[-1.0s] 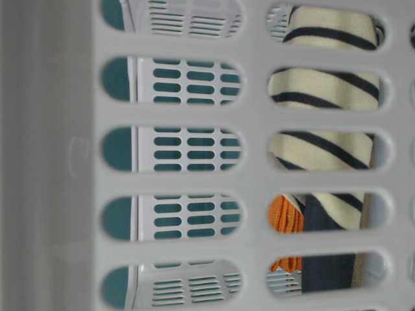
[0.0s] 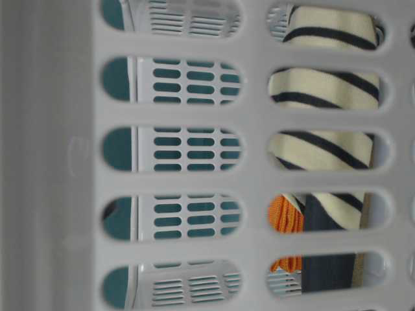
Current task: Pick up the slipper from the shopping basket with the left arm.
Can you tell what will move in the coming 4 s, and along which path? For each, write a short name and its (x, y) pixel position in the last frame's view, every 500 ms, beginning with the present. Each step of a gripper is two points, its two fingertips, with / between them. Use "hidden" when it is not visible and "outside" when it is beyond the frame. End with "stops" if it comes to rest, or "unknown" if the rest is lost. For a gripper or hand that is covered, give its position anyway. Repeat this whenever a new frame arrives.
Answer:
cream and navy striped slipper: (328, 144) (328, 144) (329, 144) (276, 142) (224, 139) (119, 174) (77, 189) (82, 187) (86, 185)
black two-finger gripper: (91, 143)/(117, 201) (170, 54)/(187, 125) (275, 97)/(264, 127) (236, 108)/(231, 129) (197, 119)/(197, 132) (92, 145)/(92, 158) (49, 157)/(49, 170) (45, 143)/(45, 179) outside

